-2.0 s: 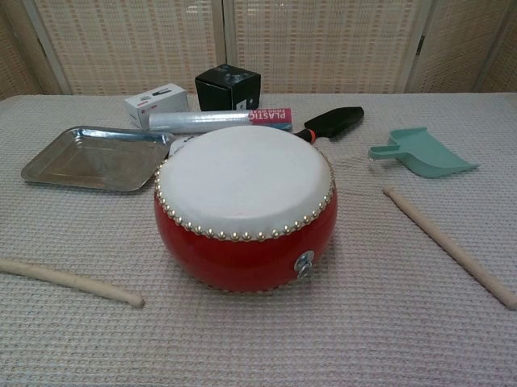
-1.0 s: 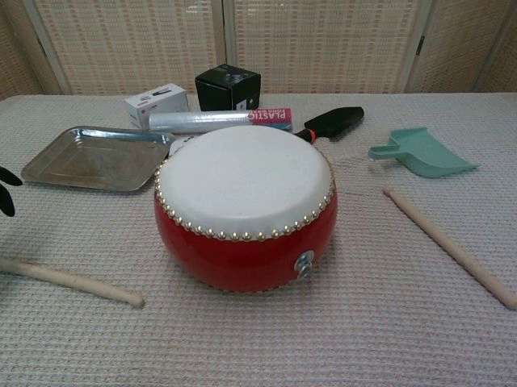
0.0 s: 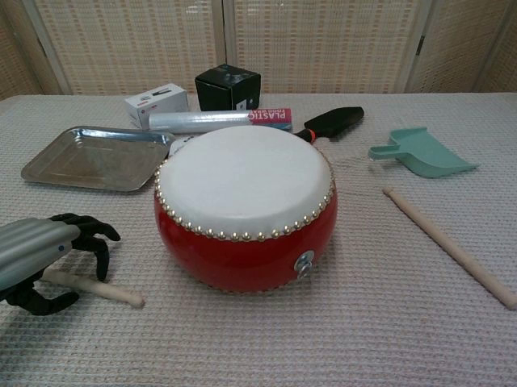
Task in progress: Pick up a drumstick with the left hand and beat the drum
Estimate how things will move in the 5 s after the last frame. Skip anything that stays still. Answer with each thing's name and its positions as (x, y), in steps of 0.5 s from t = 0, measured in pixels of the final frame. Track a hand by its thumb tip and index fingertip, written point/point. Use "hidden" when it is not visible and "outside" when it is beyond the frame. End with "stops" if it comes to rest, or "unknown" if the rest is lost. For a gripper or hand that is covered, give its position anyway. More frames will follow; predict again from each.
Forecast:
wooden drumstick: (65, 279) (65, 280) (66, 276) (63, 269) (51, 234) (65, 228) (55, 230) (61, 213) (75, 199) (47, 188) (36, 195)
left robot hand: (78, 296)/(102, 279) (82, 298)/(103, 282) (85, 296)/(101, 288) (87, 290)/(100, 279) (60, 241)/(68, 208) (18, 190)/(26, 166) (18, 178)/(23, 161) (85, 178)/(74, 163) (122, 169)/(100, 155) (96, 160)/(52, 164) (85, 170)/(41, 179)

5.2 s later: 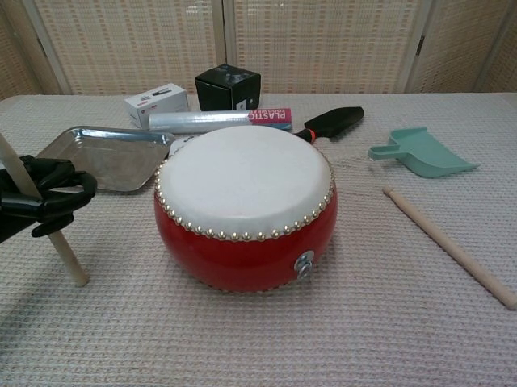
wooden drumstick: (34, 199) (36, 200) (43, 200) (44, 205) (40, 212) (44, 209) (55, 204) (58, 200) (56, 170) (91, 128) (148, 120)
left robot hand: (83, 175)/(42, 185) (84, 174)/(42, 178) (93, 179)/(48, 183) (100, 200)/(55, 207) (107, 227)/(61, 231) (118, 245)/(65, 241) (117, 253)/(59, 239) (104, 236)/(53, 237) (90, 203)/(42, 203) (99, 150)/(63, 145) (134, 132)/(108, 125)

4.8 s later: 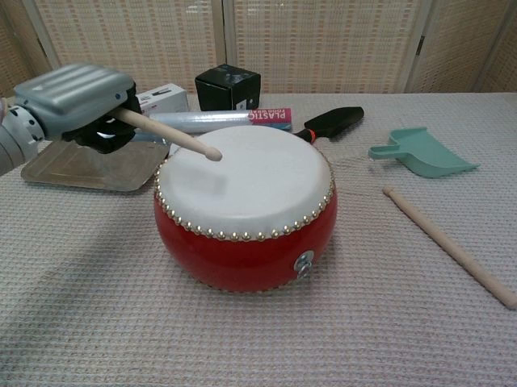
wooden drumstick: (145, 124) (151, 113) (148, 124) (145, 121) (148, 126) (141, 144) (146, 110) (150, 108) (149, 141) (152, 142) (154, 111)
left robot hand: (132, 133)/(107, 127) (137, 129)/(110, 123) (131, 139)/(107, 132) (129, 138)/(104, 131) (127, 138)/(103, 133) (123, 156)/(100, 151) (131, 131)/(103, 123) (132, 126)/(103, 120) (131, 152)/(107, 148) (133, 152)/(108, 148) (134, 128)/(105, 123)

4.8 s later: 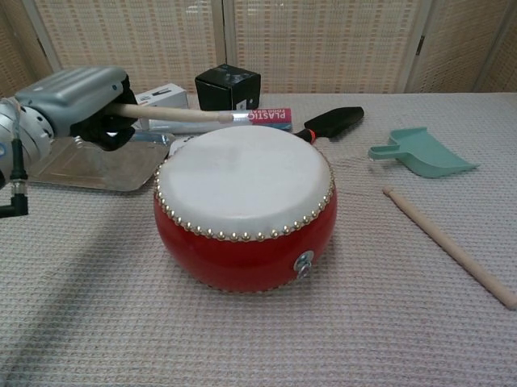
wooden drumstick: (155, 113) (153, 106) (153, 122) (155, 132) (145, 99) (122, 77) (130, 105) (123, 117) (120, 125) (118, 128) (116, 139)
left robot hand: (133, 129)/(105, 124) (134, 126)/(104, 119) (133, 139)/(106, 133) (134, 144)/(107, 138) (127, 116)/(97, 110) (103, 91)/(79, 85) (108, 117)/(93, 109) (101, 129)/(90, 120) (100, 134)/(115, 131) (96, 138)/(121, 107) (91, 128)/(112, 84)

